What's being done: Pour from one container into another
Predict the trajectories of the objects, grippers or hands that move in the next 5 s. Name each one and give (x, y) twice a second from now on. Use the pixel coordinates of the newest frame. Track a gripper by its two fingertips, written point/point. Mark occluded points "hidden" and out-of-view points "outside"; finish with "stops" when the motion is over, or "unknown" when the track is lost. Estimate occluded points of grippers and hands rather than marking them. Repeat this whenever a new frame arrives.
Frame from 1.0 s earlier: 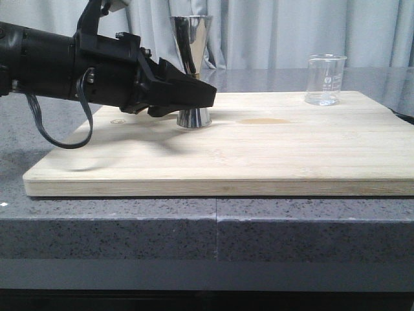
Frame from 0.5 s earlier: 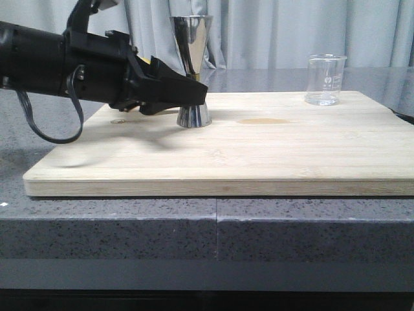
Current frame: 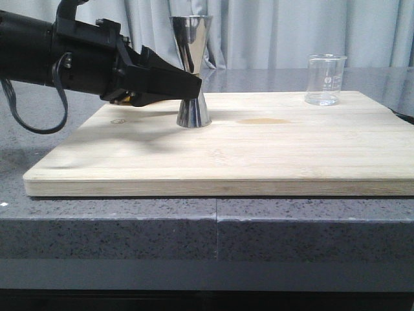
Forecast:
robot's left gripper: (185, 84)/(199, 89) (163, 64)/(175, 65) outside outside outside outside outside outside outside stops

